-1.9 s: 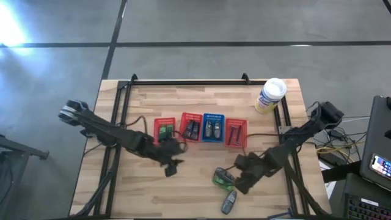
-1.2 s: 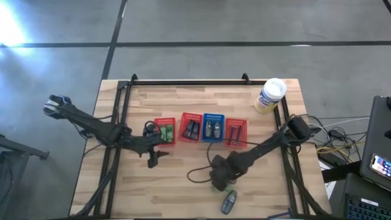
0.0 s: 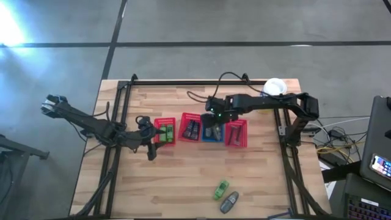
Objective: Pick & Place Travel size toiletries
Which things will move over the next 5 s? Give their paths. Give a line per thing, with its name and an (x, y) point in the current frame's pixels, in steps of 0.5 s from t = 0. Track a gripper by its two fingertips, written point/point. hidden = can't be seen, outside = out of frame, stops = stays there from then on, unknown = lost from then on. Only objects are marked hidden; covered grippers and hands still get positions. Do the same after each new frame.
grey toiletry bottle: (229, 202) (229, 202) (229, 202) hidden hidden hidden (219, 128) stops
robot's left gripper: (165, 132)/(168, 141) (165, 132)/(168, 141) (166, 132)/(168, 141) (165, 132)/(168, 142) (165, 133)/(167, 143) (165, 133)/(167, 143) (165, 133)/(167, 143) (165, 133)/(167, 143) (166, 139)/(167, 149) (172, 147)/(173, 156) (172, 149)/(174, 158)
robot's right gripper: (209, 123)/(216, 122) (211, 126)/(221, 123) (236, 191)/(232, 177) (231, 212)/(223, 197) (231, 209)/(225, 198) (228, 194)/(228, 185) (216, 126)/(224, 125) (212, 126)/(222, 127) (227, 156)/(233, 143) (234, 187)/(225, 173) (227, 191)/(218, 181)

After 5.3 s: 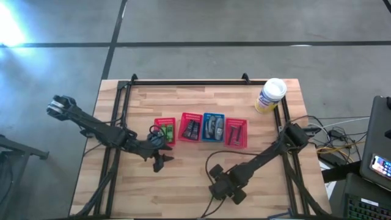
green toiletry bottle: hidden (202, 163) (191, 160) (181, 158) (180, 157) (167, 140) (159, 127) (163, 127) (167, 129) stops
robot's left gripper: (172, 149)/(174, 158) (175, 153)/(172, 164) (183, 152)/(180, 161) (186, 153)/(184, 159) (183, 153)/(182, 157) (164, 136)/(167, 140) (158, 128)/(162, 129) (161, 129)/(167, 129) (172, 136)/(176, 141) (172, 136)/(172, 141) (169, 126)/(169, 133)
robot's right gripper: (225, 190)/(220, 184) (209, 172)/(208, 166) (191, 163)/(192, 158) (189, 163)/(189, 158) (190, 162)/(191, 155) (199, 136)/(204, 122) (209, 124)/(219, 113) (211, 129)/(220, 118) (218, 133)/(224, 120) (236, 125)/(240, 117) (248, 130)/(246, 122)

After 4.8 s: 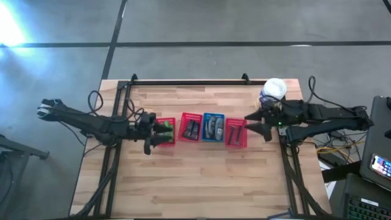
robot's left gripper: (171, 129)/(171, 136) (161, 126)/(159, 132) (154, 120)/(153, 126) (154, 124)/(155, 130) stops
robot's right gripper: (243, 127)/(244, 119) (252, 131)/(250, 124) (259, 130)/(256, 122) (250, 138)/(249, 129) (248, 141)/(247, 130) stops

